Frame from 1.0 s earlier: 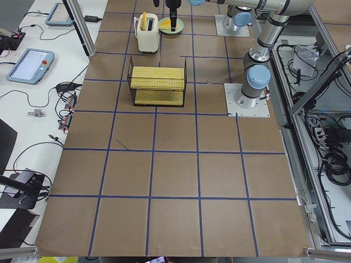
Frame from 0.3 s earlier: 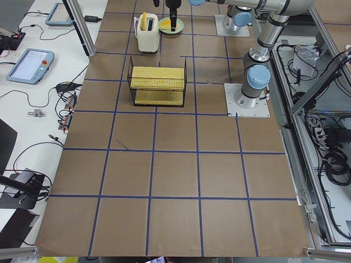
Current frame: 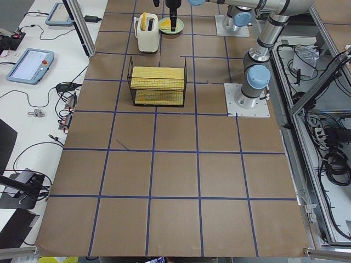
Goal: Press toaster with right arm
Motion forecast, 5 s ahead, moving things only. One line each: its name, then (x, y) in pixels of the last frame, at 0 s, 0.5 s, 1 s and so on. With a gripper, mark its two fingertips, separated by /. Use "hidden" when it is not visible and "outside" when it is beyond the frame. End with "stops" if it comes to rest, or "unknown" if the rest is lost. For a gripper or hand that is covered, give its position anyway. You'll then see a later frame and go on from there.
left gripper: outside outside outside outside (149, 5)/(151, 6) (149, 9)/(151, 9) (149, 14)/(150, 14) (148, 20)/(150, 20) (146, 20)/(149, 20) (145, 20)/(148, 20) (144, 17)/(147, 17)

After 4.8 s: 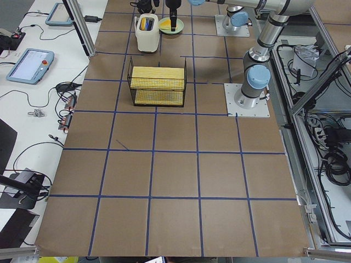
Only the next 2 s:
left gripper: (144, 20)/(147, 20) (144, 13)/(147, 13) outside outside outside

